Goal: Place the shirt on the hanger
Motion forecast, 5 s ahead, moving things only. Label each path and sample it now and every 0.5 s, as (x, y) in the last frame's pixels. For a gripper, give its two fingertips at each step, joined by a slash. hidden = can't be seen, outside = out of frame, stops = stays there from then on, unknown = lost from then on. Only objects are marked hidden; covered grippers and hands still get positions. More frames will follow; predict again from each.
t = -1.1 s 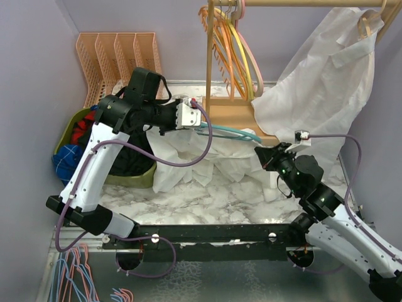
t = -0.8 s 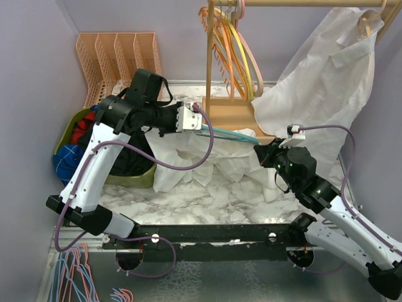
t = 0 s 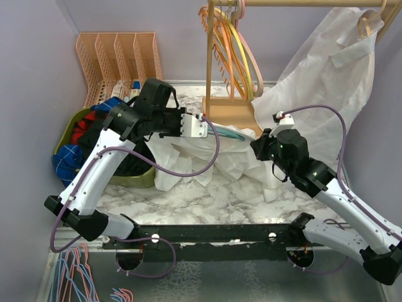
white shirt: (212, 157) (213, 155) (210, 154) (210, 155) (214, 162) (214, 162) (214, 163) (215, 161) (219, 158) (232, 153) (248, 144)
teal hanger: (215, 132) (212, 132) (210, 130) (210, 131) (209, 152) (205, 155) (206, 157) (216, 156) (238, 150) (256, 137) (275, 113)
robot's left gripper: (181, 124)/(181, 126) (180, 126)/(180, 128) (194, 129)/(194, 131) (197, 132)/(197, 134) (193, 149)/(193, 151) (191, 153)/(191, 155) (191, 154)/(191, 157) (187, 138)/(189, 158) (171, 105)/(185, 126) (137, 91)/(159, 109) (129, 105)/(150, 119)
robot's right gripper: (253, 142)/(254, 142) (242, 140)/(243, 140) (217, 150)/(218, 150) (208, 162)/(217, 158) (226, 165)/(239, 148) (212, 167)/(225, 147) (214, 164)/(216, 161) (230, 168)/(231, 166) (249, 166)/(250, 165) (252, 157)/(254, 157) (279, 131)/(280, 132)

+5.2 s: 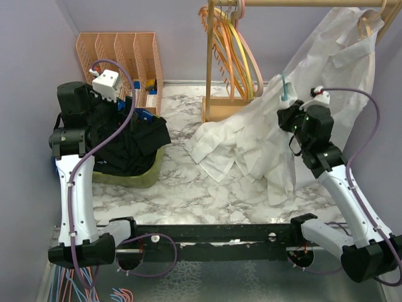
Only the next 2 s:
white shirt: (254, 140) (274, 111) (289, 98) (293, 98) (297, 98)
teal hanger: (283, 104) (302, 58) (317, 38) (324, 36) (330, 35)
robot's right gripper: (280, 110)/(282, 111) (296, 65)/(298, 66) (310, 45)/(312, 46) (322, 35)/(324, 36) (321, 44)/(328, 48)

